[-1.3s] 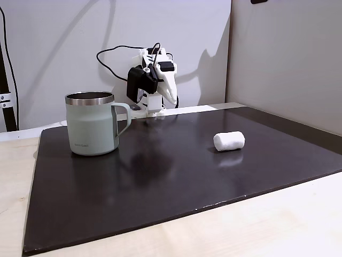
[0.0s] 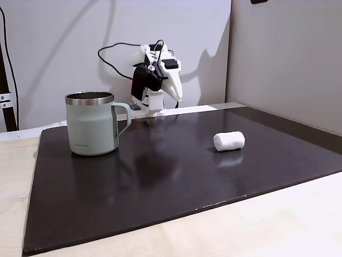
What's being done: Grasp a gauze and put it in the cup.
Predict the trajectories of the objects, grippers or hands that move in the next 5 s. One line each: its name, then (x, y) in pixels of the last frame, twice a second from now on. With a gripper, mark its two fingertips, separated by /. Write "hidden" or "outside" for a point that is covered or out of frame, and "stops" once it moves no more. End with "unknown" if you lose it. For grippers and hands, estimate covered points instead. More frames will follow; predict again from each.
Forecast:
white gauze roll: (229, 141) (229, 141) (229, 141) (229, 141) (229, 141) (227, 139) (227, 125) (182, 99) (136, 73) (100, 52) hidden
white robot gripper: (180, 101)/(177, 100) (198, 95)/(194, 97) (216, 101)/(210, 102) (229, 123)/(220, 120) (232, 140)/(222, 135) (230, 147)/(224, 143) (229, 132)/(224, 130) (180, 105)/(181, 104) (132, 78)/(138, 79) (91, 58)/(104, 60) (83, 65)/(101, 69)

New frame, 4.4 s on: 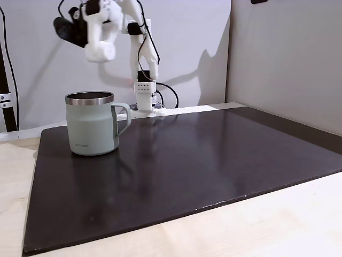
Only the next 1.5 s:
white robot gripper: (93, 56)/(104, 58) (85, 63)/(101, 67) (77, 70)/(99, 77) (69, 77)/(96, 86)

